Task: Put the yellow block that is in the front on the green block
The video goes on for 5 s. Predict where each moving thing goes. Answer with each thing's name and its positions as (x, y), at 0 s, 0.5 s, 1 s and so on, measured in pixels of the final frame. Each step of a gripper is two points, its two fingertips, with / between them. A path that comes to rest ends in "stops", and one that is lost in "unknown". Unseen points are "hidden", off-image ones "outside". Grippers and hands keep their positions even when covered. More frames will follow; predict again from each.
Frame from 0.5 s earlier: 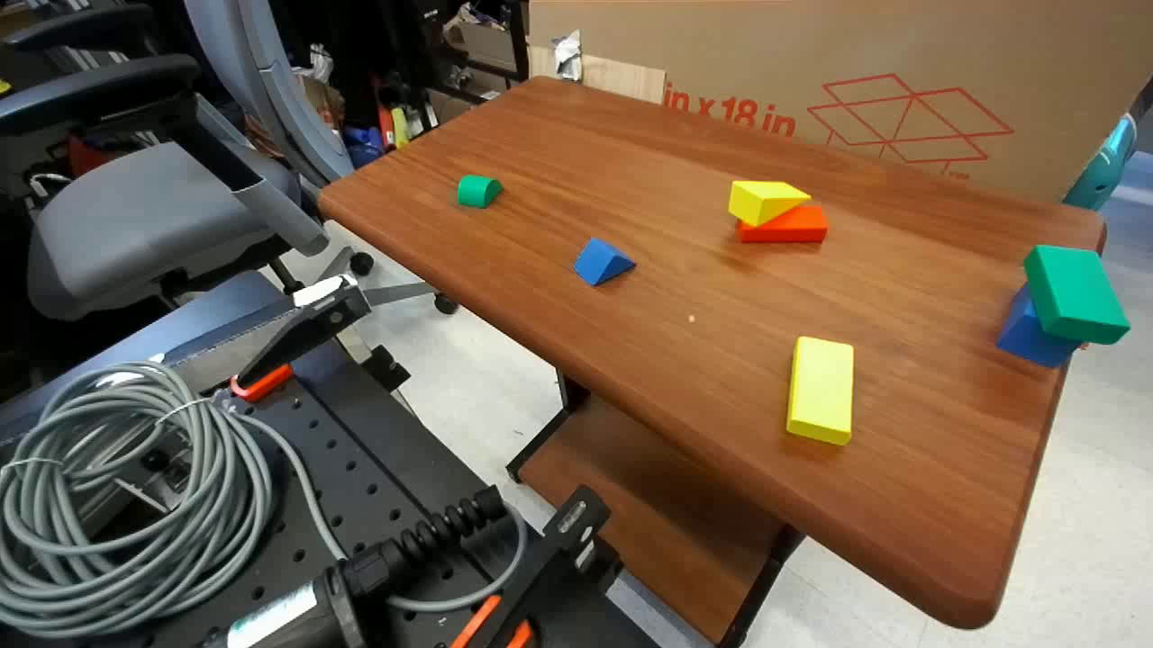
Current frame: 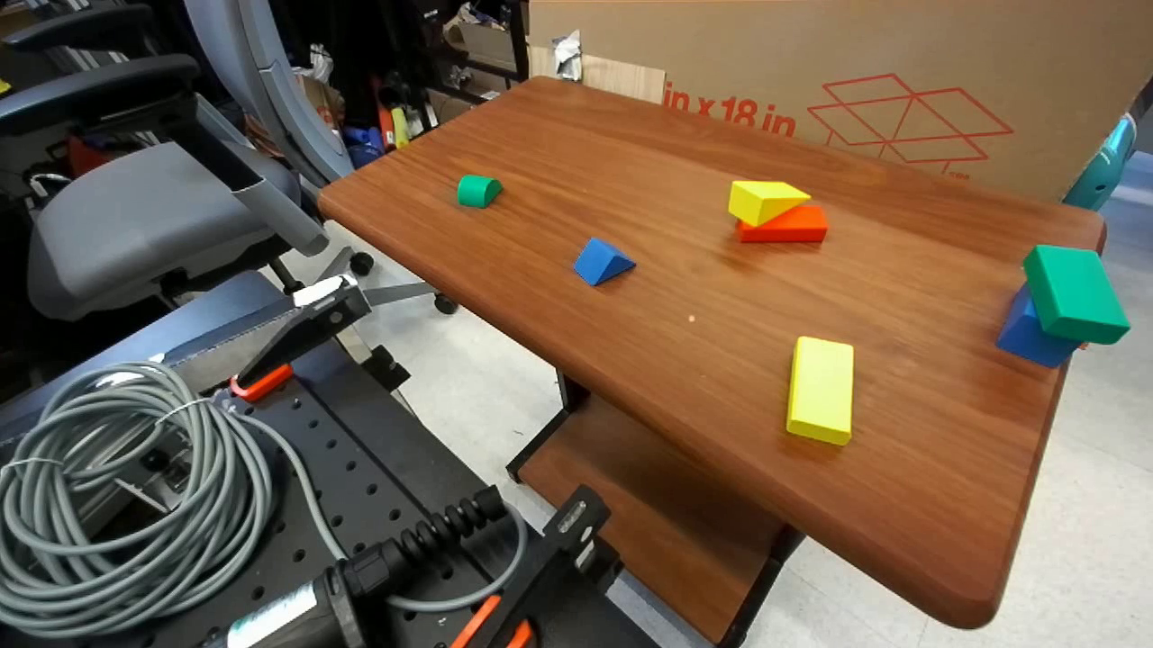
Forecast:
black two-finger gripper: outside outside outside (373, 72)/(560, 74) (504, 141)/(701, 170) (631, 203)/(880, 226) (707, 261)/(968, 273) (722, 314)/(944, 334) (732, 361)/(924, 391) (740, 388)/(900, 422) (757, 360)/(850, 378)

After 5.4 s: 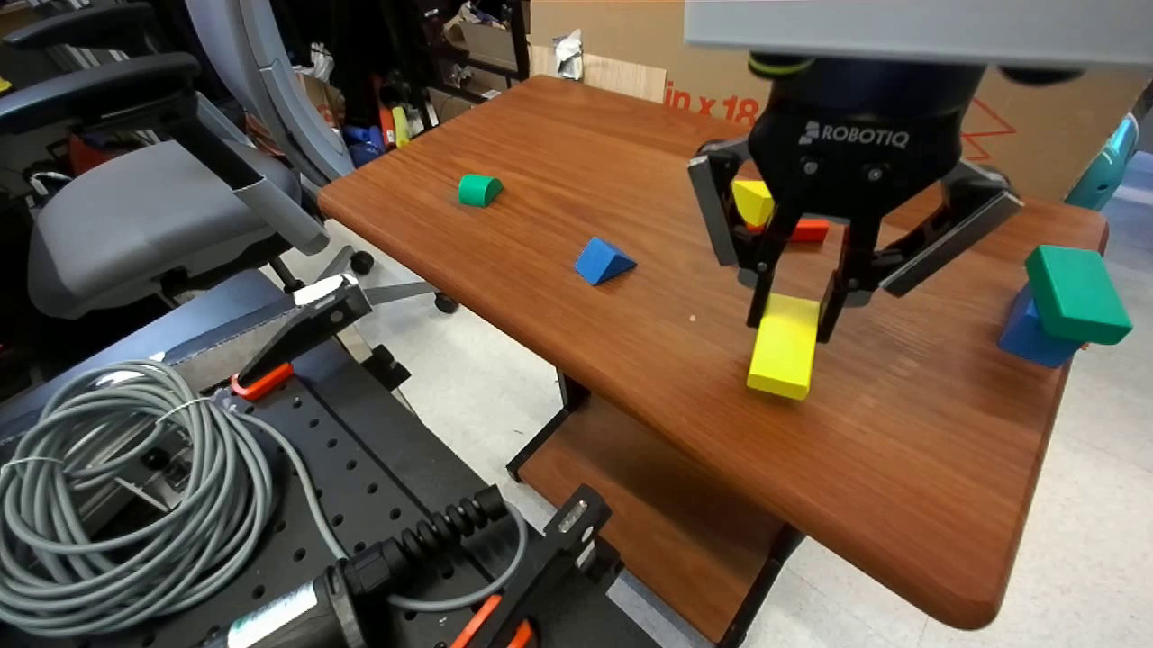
yellow rectangular block: (784, 346) hidden hidden hidden hidden (1145, 242) (1128, 266) (1110, 275) (1102, 272) stops
black two-finger gripper: (757, 324)/(823, 338) outside outside outside outside (1103, 223)/(1151, 228) (1073, 250)/(1146, 254) (1061, 228)/(1142, 234) (1079, 130)/(1151, 144) outside outside

